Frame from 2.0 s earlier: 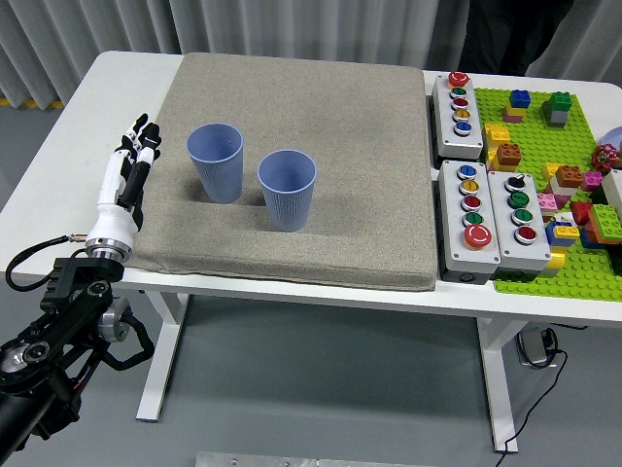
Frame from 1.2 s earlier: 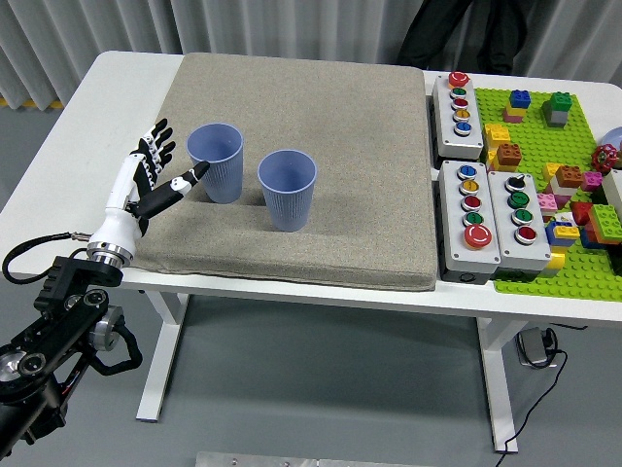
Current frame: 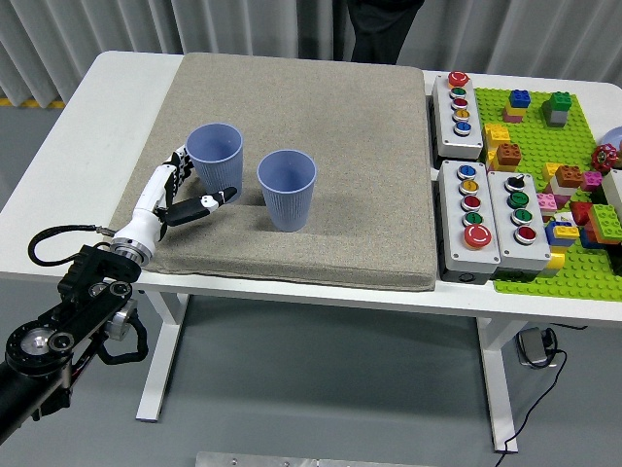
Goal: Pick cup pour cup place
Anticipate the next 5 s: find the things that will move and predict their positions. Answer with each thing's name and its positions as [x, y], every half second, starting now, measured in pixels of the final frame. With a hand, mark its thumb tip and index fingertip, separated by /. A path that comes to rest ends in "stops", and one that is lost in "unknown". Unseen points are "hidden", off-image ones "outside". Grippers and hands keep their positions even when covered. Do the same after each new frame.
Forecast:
blue ribbed cup: [218, 161] [218, 161] [218, 161] [219, 161] [219, 162] [221, 165] [216, 148] [235, 131] [240, 121] [243, 121] [248, 124]
white and black robot hand: [234, 191]/[195, 139] [242, 181]/[200, 131] [245, 173]/[207, 124] [246, 170]/[209, 123] [245, 166]/[208, 124] [246, 164]/[207, 132] [243, 153]/[204, 113] [260, 156]/[237, 96] [260, 154]/[254, 87] [260, 154]/[263, 86] [264, 156]/[268, 89]

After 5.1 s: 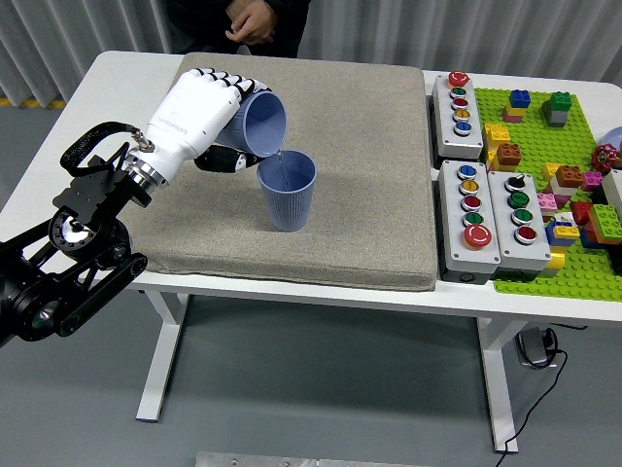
blue ribbed cup: [248, 125] [255, 126] [255, 126] [254, 125] [252, 123] [254, 122] [258, 123] [259, 125] [264, 129] stops
white and black robot hand: [264, 157]/[269, 90] [271, 159]/[278, 92] [271, 159]/[278, 92] [269, 157]/[278, 91] [267, 155]/[276, 89] [269, 154]/[279, 89] [271, 155]/[283, 90] [271, 157]/[285, 92] [273, 161]/[291, 97] [270, 163]/[291, 101] [271, 164]/[293, 102]

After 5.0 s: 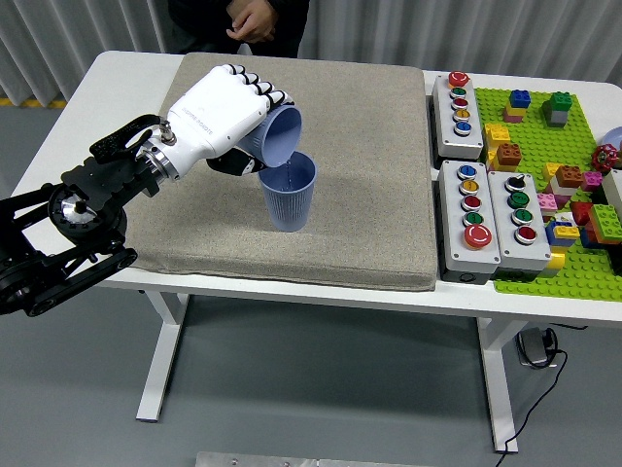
blue ribbed cup: [264, 132] [264, 128] [265, 127] [249, 111] [223, 99] [197, 106] [195, 138] [204, 162] [199, 168] stops
white and black robot hand: [271, 164]/[293, 102] [271, 161]/[293, 99] [272, 160]/[294, 98] [262, 145]/[273, 79] [246, 126]/[223, 63] [227, 117]/[175, 71] [224, 136]/[171, 109] [233, 160]/[183, 133] [228, 166]/[178, 139] stops

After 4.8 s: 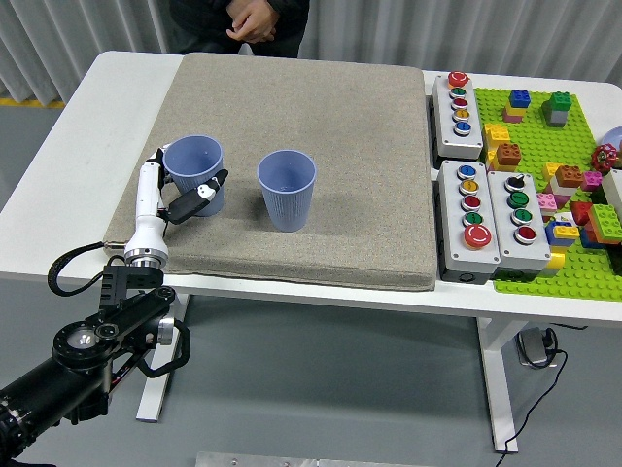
white and black robot hand: [225, 172]/[176, 144] [228, 168]/[179, 139] [227, 169]/[180, 134] [228, 170]/[182, 133] [228, 175]/[183, 132] [225, 181]/[175, 136] [215, 187]/[162, 140] [195, 162]/[143, 122] [145, 120]/[138, 113] [118, 110]/[130, 114] [115, 108]/[130, 114]

